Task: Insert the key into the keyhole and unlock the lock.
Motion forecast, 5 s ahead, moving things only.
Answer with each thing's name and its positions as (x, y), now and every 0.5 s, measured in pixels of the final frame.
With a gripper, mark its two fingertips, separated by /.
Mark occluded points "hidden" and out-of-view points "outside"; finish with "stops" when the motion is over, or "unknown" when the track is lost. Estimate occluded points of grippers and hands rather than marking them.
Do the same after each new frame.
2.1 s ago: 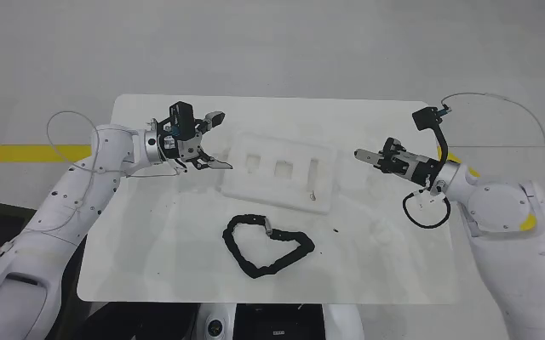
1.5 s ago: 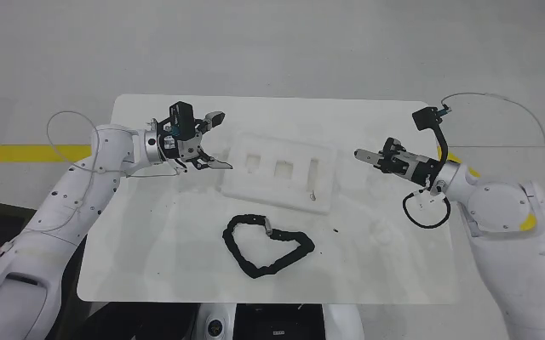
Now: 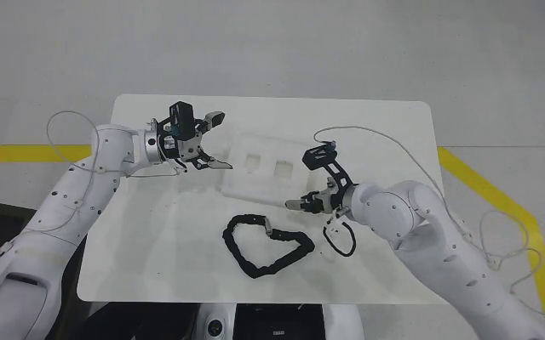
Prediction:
small metal key: hidden hidden hidden hidden hidden (331, 174) (345, 161) (362, 149) stops
white foam tray: (278, 173) (278, 173) (278, 173) (278, 172) (282, 170) (288, 167) stops
robot's left gripper: (223, 113)/(231, 169) (223, 113)/(231, 169) (223, 113)/(231, 169) (223, 113)/(231, 169) (223, 113)/(231, 169) (223, 113)/(231, 169) (223, 113)/(231, 169) (223, 113)/(231, 169) (231, 121)/(237, 177) (272, 176)/(257, 234) (269, 199)/(241, 249)
robot's right gripper: (284, 205)/(325, 187) (291, 201)/(317, 190) (299, 198)/(316, 192) (307, 194)/(315, 191) (317, 187)/(317, 186) (327, 174)/(327, 174) (344, 156)/(345, 156) (369, 144)/(370, 144) stops

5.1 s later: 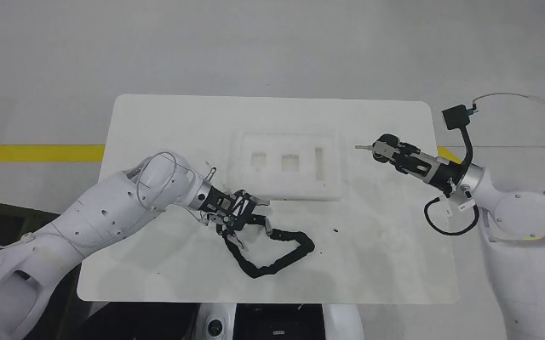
small metal key: (366, 148) (366, 148) (366, 148) (366, 148) (365, 149) (359, 154) (345, 168) (323, 188) (311, 194) (304, 200) (296, 200)
black sleeved chain lock: (267, 244) (267, 244) (267, 244) (267, 244) (266, 245) (267, 243) (268, 239) (270, 234) (272, 233) stops
robot's left gripper: (269, 199)/(241, 248) (275, 209)/(244, 255) (278, 211)/(247, 253) (278, 216)/(256, 245) (272, 225)/(269, 229) (274, 219)/(272, 223) (275, 204)/(273, 209) (277, 189)/(277, 193) (281, 190)/(281, 195) stops
robot's right gripper: (371, 144)/(372, 144) (371, 144)/(372, 144) (371, 144)/(372, 144) (371, 144)/(372, 144) (371, 144)/(372, 144) (371, 144)/(372, 144) (349, 162)/(349, 162) (320, 187)/(321, 187) (315, 186)/(316, 186) (305, 194)/(305, 194) (296, 197)/(296, 197)

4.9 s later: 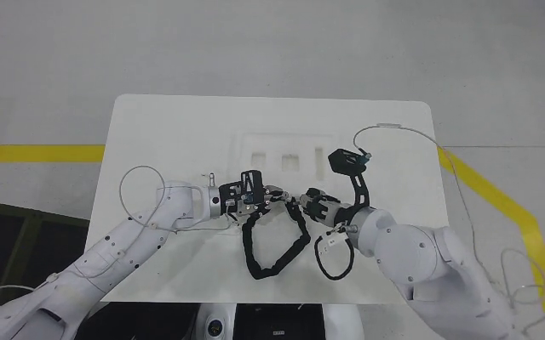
small metal key: (297, 200) (293, 198) (291, 196) (290, 195) (290, 193) (289, 193) stops
robot's right gripper: (300, 197)/(300, 197) (294, 192)/(295, 192) (293, 187)/(293, 187) (291, 187)/(292, 187) (291, 184)/(292, 184) (290, 184)/(290, 184) (286, 186)/(286, 186) (283, 187)/(284, 187) (278, 188)/(285, 188) (265, 183)/(308, 185) (281, 175)/(297, 177)

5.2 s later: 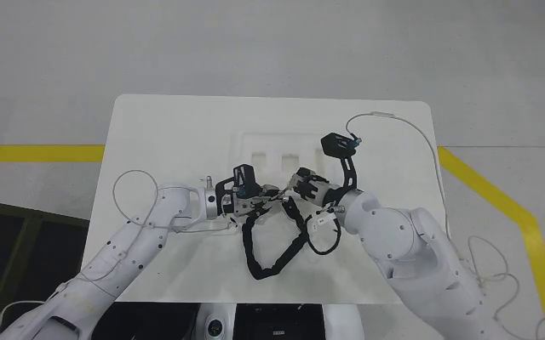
robot's left gripper: (281, 192)/(281, 197) (280, 190)/(281, 195) (280, 190)/(281, 195) (280, 190)/(281, 195) (278, 191)/(278, 195) (281, 193)/(281, 197) (276, 195)/(275, 200) (276, 201)/(275, 205) stops
robot's right gripper: (289, 176)/(292, 176) (286, 183)/(287, 183) (286, 184)/(287, 184) (282, 186)/(286, 186) (273, 186)/(309, 184) (299, 209)/(310, 181) (309, 202)/(318, 174) (303, 211)/(308, 159) (294, 211)/(297, 163) (284, 212)/(285, 179) (282, 200)/(282, 194)

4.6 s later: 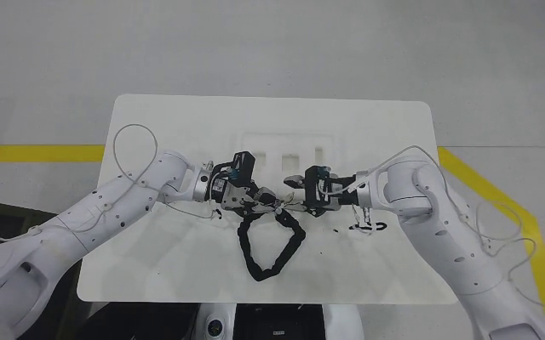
small metal key: (287, 199) (287, 199) (287, 197) (285, 196) (284, 188) (274, 178) (272, 174) (271, 169) (272, 160) stops
black sleeved chain lock: (271, 241) (271, 241) (271, 241) (270, 241) (272, 234) (272, 228) stops
robot's left gripper: (276, 202)/(275, 207) (277, 202)/(276, 207) (277, 202)/(276, 207) (275, 200)/(274, 205) (275, 193)/(274, 198) (268, 184)/(267, 189) (258, 175)/(258, 180) (257, 173)/(258, 180) (243, 114)/(252, 167) (226, 68)/(239, 128) (226, 53)/(239, 115)
robot's right gripper: (283, 210)/(284, 183) (282, 199)/(282, 197) (278, 198)/(278, 196) (282, 207)/(291, 173) (281, 236)/(290, 189) (280, 215)/(281, 213) (287, 229)/(288, 228) (286, 237)/(297, 209) (307, 186)/(324, 146) (334, 128)/(366, 87) (340, 113)/(376, 70)

